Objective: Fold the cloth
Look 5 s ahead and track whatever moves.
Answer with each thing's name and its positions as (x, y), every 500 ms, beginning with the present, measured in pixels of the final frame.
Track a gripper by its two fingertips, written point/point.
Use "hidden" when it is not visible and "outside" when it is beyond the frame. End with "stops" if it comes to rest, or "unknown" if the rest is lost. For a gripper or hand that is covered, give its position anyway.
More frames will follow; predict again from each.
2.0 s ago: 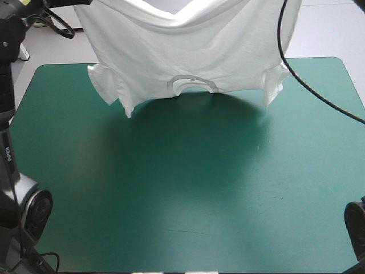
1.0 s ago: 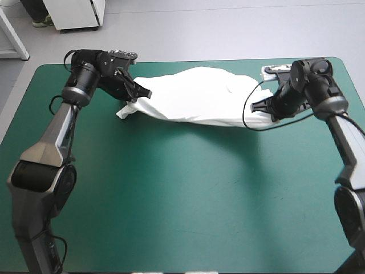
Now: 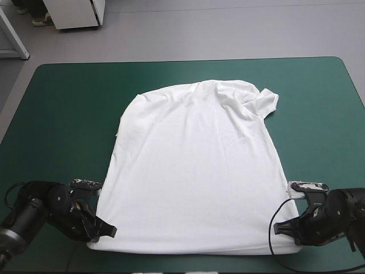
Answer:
white T-shirt: (197, 172) (198, 176) (198, 176) (198, 176) (198, 176) (198, 176) (198, 175) (200, 136) (195, 115) (190, 95) (190, 94)
left gripper: (92, 239)/(96, 239) (77, 226)/(107, 229) (76, 232)/(107, 237) (76, 238)/(106, 244) (102, 244)/(106, 245) (103, 244)/(106, 245) (103, 242)/(106, 243) (111, 162)/(114, 163) outside outside outside
right gripper: (297, 241)/(301, 241) (290, 230)/(323, 229) (287, 223)/(322, 222) (285, 216)/(321, 216) (282, 228)/(317, 227) (290, 245)/(320, 244) (295, 242)/(299, 242) (291, 164)/(295, 164) outside outside outside

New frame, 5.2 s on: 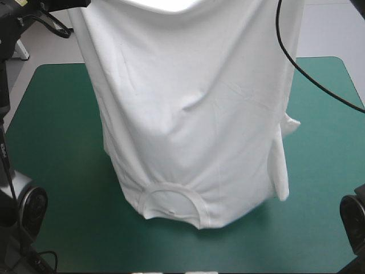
white T-shirt: (191, 100) (166, 30) (175, 75) (185, 122) (192, 160) (192, 166) stops
left gripper: outside outside outside outside (90, 231)/(98, 233) (75, 241)/(105, 243) (73, 183)/(106, 185) (90, 142)/(118, 144) (101, 138)/(126, 140) (111, 139)/(123, 140) (117, 139)/(120, 139)
right gripper: outside outside outside outside (294, 236)/(303, 236) (285, 235)/(317, 233) (281, 205)/(317, 203) (280, 195)/(317, 194) (273, 168)/(306, 166) (257, 145)/(288, 143) (251, 134)/(273, 133)

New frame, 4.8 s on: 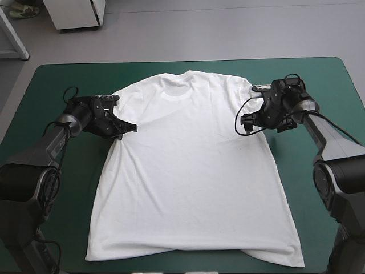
white T-shirt: (192, 167) (192, 166) (190, 159) (180, 120) (182, 92) (180, 64) (181, 77) (187, 114) (188, 140) (188, 157) (188, 159)
left gripper: (117, 139)/(120, 139) (117, 138)/(120, 139) (112, 126)/(115, 127) (87, 69)/(91, 69) (83, 40)/(87, 41) (83, 20)/(87, 21) (100, 52)/(104, 53) (114, 124)/(117, 125) (105, 173)/(109, 173) (93, 193)/(109, 196) (79, 171)/(110, 177)
right gripper: (248, 134)/(277, 132) (253, 135)/(269, 134) (256, 116)/(260, 116) (270, 68)/(274, 68) (268, 34)/(272, 34) (266, 15)/(270, 15) (261, 55)/(265, 55) (264, 125)/(268, 125) (275, 175)/(278, 175) (275, 191)/(291, 189) (271, 167)/(303, 163)

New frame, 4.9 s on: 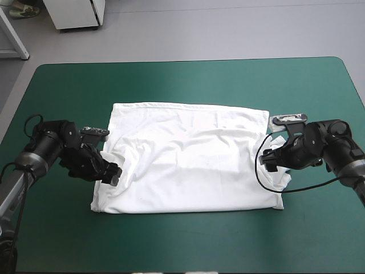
left gripper: (83, 178)/(115, 184) (67, 151)/(98, 156) (71, 152)/(103, 156) (74, 152)/(107, 156) (74, 152)/(106, 156) (75, 152)/(106, 155) (74, 154)/(105, 157) (70, 185)/(102, 190) (82, 205)/(103, 209) (102, 212)/(108, 214) (106, 214)/(109, 215)
right gripper: (270, 171)/(302, 166) (275, 157)/(305, 153) (277, 155)/(301, 154) (281, 153)/(298, 155) (281, 152)/(285, 152) (247, 154)/(252, 153) (243, 165)/(265, 161) (259, 192)/(291, 186) (263, 207)/(295, 202) (261, 211)/(290, 207) (257, 210)/(279, 207)

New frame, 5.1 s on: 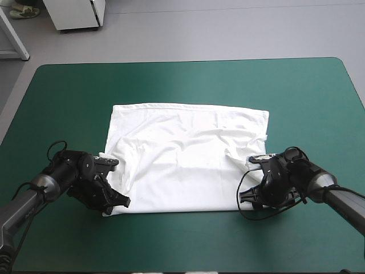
white T-shirt: (186, 159) (188, 153) (185, 129) (186, 124) (186, 124) (187, 122) (187, 122) (187, 122) (187, 122) (186, 122) (183, 121)
left gripper: (106, 214)/(109, 215) (106, 191)/(109, 192) (109, 137)/(112, 138) (112, 115)/(115, 115) (114, 112)/(122, 113) (106, 97)/(128, 99) (149, 111)/(152, 111) (166, 127)/(170, 128) (174, 134)/(177, 135) stops
right gripper: (257, 210)/(276, 207) (265, 200)/(269, 200) (258, 144)/(262, 143) (249, 112)/(253, 111) (241, 110)/(252, 109) (246, 101)/(273, 98) (267, 109)/(295, 111) (256, 119)/(283, 124) (247, 124)/(272, 131) (245, 125)/(258, 128) (245, 117)/(249, 118)

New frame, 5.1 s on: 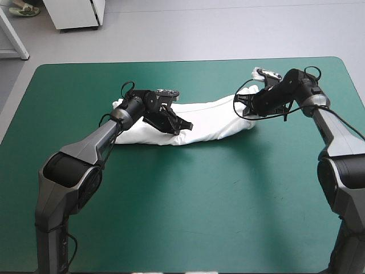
white T-shirt: (182, 120) (172, 118) (170, 121) (168, 122) (158, 125) (148, 128) (150, 130) (160, 131) (202, 132) (285, 134) (288, 135)
left gripper: (174, 134)/(177, 135) (178, 135)/(181, 136) (182, 137)/(185, 138) (164, 123)/(167, 124) (134, 152)/(137, 153) (104, 181)/(107, 182) (93, 193)/(96, 193) (93, 193)/(97, 194) (92, 193)/(96, 194) (90, 193)/(94, 193) (91, 185)/(95, 186)
right gripper: (244, 114)/(248, 116) (214, 86)/(217, 88) (202, 83)/(206, 85) (203, 84)/(207, 85) (185, 94)/(198, 93) (166, 105)/(189, 101) (170, 115)/(190, 111) (189, 125)/(198, 123) (238, 134)/(242, 133) (325, 142)/(329, 142) (320, 138)/(338, 144)

